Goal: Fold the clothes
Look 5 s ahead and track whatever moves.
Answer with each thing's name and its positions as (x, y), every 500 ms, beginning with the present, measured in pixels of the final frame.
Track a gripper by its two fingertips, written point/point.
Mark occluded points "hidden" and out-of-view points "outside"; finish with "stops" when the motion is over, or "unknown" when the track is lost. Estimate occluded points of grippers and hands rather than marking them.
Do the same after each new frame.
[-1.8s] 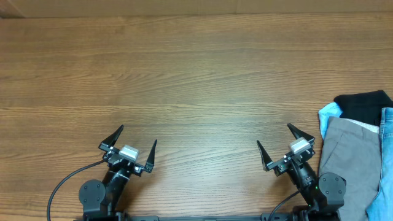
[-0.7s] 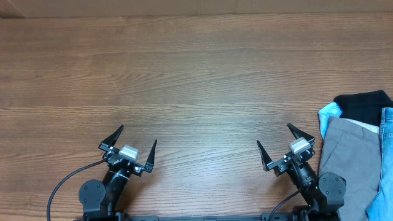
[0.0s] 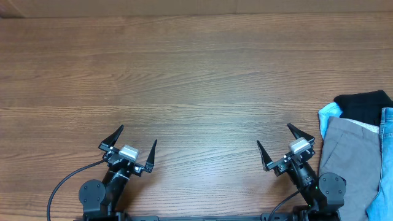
blue jeans: (386, 175) (386, 175) (386, 175) (386, 175) (386, 175) (386, 175) (386, 175) (362, 160) (333, 141) (307, 127) (289, 132)
robot's left gripper: (123, 126)/(154, 139) (129, 127)/(159, 142) (111, 114)/(148, 129) (115, 84)/(146, 88) (122, 89)/(151, 91) (123, 88)/(151, 91) (123, 89)/(151, 91) (124, 91)/(152, 93) (124, 91)/(151, 93) (87, 66)/(127, 71) (88, 73)/(120, 76)
robot's right gripper: (258, 142)/(287, 125) (250, 151)/(276, 129) (261, 141)/(287, 121) (258, 101)/(283, 99) (330, 62)/(356, 83) (383, 90)/outside (380, 113)/outside outside outside (207, 12)/(209, 12) outside/(258, 2)

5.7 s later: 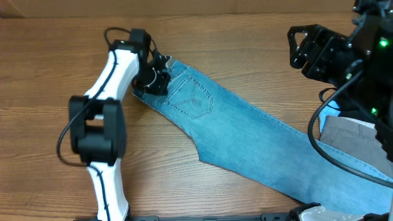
blue jeans: (265, 140) (236, 135) (167, 135) (167, 135) (166, 127) (165, 115) (165, 115) (165, 115) (165, 115) (163, 114) (160, 115)
robot's left gripper: (165, 93)/(165, 93) (118, 101)/(118, 100) (47, 95)/(49, 93) (60, 82)/(68, 77) (63, 85)/(74, 79) (55, 90)/(85, 76) (40, 86)/(67, 72) (33, 84)/(55, 73) (51, 88)/(56, 85) (42, 81)/(44, 80) (36, 89)/(39, 87)
robot's right gripper: (290, 35)/(317, 43) (283, 54)/(311, 62) (258, 84)/(277, 88) (245, 151)/(254, 153) (249, 106)/(250, 107) (263, 70)/(272, 76) (266, 66)/(280, 72) (258, 74)/(273, 78) (258, 74)/(273, 78) (278, 68)/(293, 73) (308, 72)/(320, 80)

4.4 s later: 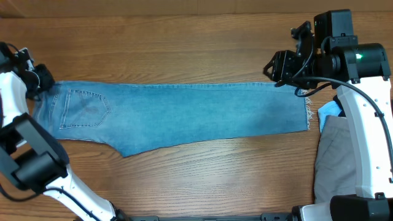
blue jeans: (164, 114) (161, 115) (159, 115) (157, 115) (158, 116) (158, 107) (161, 97) (164, 88) (165, 90) (163, 92) (163, 92)
robot's left gripper: (46, 82)/(49, 81) (35, 86)/(38, 84) (31, 86)/(34, 85) (30, 85)/(33, 83) (31, 85)/(33, 83) (18, 76)/(21, 74) (18, 75)/(21, 73) (39, 59)/(42, 58) (43, 64)/(45, 63) (44, 68)/(47, 67) (46, 68)/(48, 66)
robot's right gripper: (266, 72)/(282, 76) (314, 67)/(326, 76) (294, 93)/(306, 99) (290, 89)/(306, 99) (297, 96)/(298, 96) (307, 76)/(307, 76) (308, 72)/(308, 72) (307, 53)/(308, 53) (307, 55)/(308, 56) (307, 57)/(307, 57) (288, 58)/(295, 63)

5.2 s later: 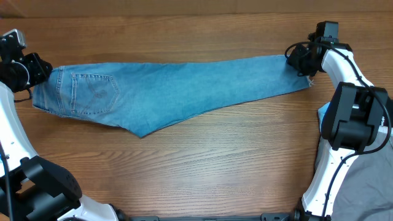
blue jeans: (163, 92) (163, 92) (163, 92) (163, 92) (163, 92) (166, 94) (169, 102) (166, 115) (164, 115) (163, 114) (154, 102)
robot's left gripper: (46, 68)/(49, 67) (46, 69)/(49, 67) (46, 69)/(49, 67) (47, 69)/(50, 68) (48, 70)/(50, 69) (49, 74)/(51, 73) (41, 111)/(44, 109) (37, 116)/(40, 114) (36, 114)/(39, 112) (33, 110)/(36, 108) (16, 80)/(19, 78)
robot's right gripper: (287, 62)/(295, 66) (295, 59)/(302, 63) (298, 56)/(306, 60) (294, 56)/(301, 59) (299, 58)/(301, 59) (305, 59)/(305, 59) (321, 58)/(321, 58) (313, 61)/(324, 68) (290, 67)/(302, 74) (297, 78)/(301, 81) (293, 70)/(294, 70)

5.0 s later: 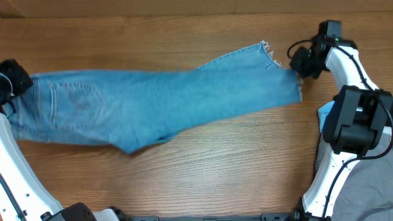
blue jeans: (154, 101) (151, 89) (146, 68) (161, 90) (161, 80) (167, 92) (174, 114) stops
robot's left gripper: (15, 77)/(18, 75) (17, 79)/(21, 77) (2, 31)/(6, 30) (15, 72)/(19, 71) (24, 56)/(27, 54) (37, 110)/(40, 108) (44, 115)/(46, 112) (49, 110)/(51, 108) (51, 109)/(53, 107) stops
robot's right gripper: (293, 67)/(293, 67) (315, 45)/(315, 45) (307, 13)/(307, 13) (312, 40)/(312, 40) (317, 22)/(317, 22) (328, 56)/(328, 56) (329, 68)/(329, 68) (285, 90)/(300, 100) (284, 102)/(293, 109) (285, 105)/(294, 113) (294, 95)/(305, 104)

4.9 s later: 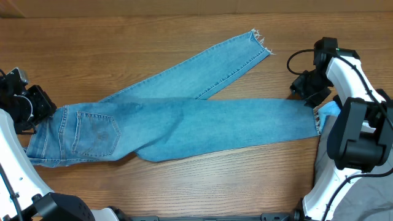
blue jeans: (174, 114) (166, 107) (150, 87) (177, 92) (172, 56) (158, 95) (157, 106) (153, 100) (139, 96) (138, 96) (122, 93)
robot's left gripper: (52, 109)/(54, 107) (52, 106)/(55, 104) (26, 63)/(29, 62) (58, 78)/(61, 77) (81, 86)/(85, 86) (97, 133)/(113, 128) (87, 116)/(87, 116) (82, 116)/(82, 116) (22, 55)/(27, 51) (103, 111)/(103, 111) (63, 115)/(63, 115)
robot's right gripper: (294, 95)/(305, 104) (300, 110)/(300, 110) (298, 40)/(298, 40) (302, 74)/(302, 74) (298, 48)/(303, 50) (300, 74)/(308, 79) (293, 63)/(303, 69) (283, 42)/(292, 47) (278, 53)/(292, 59) (278, 58)/(292, 65) (278, 57)/(292, 64)

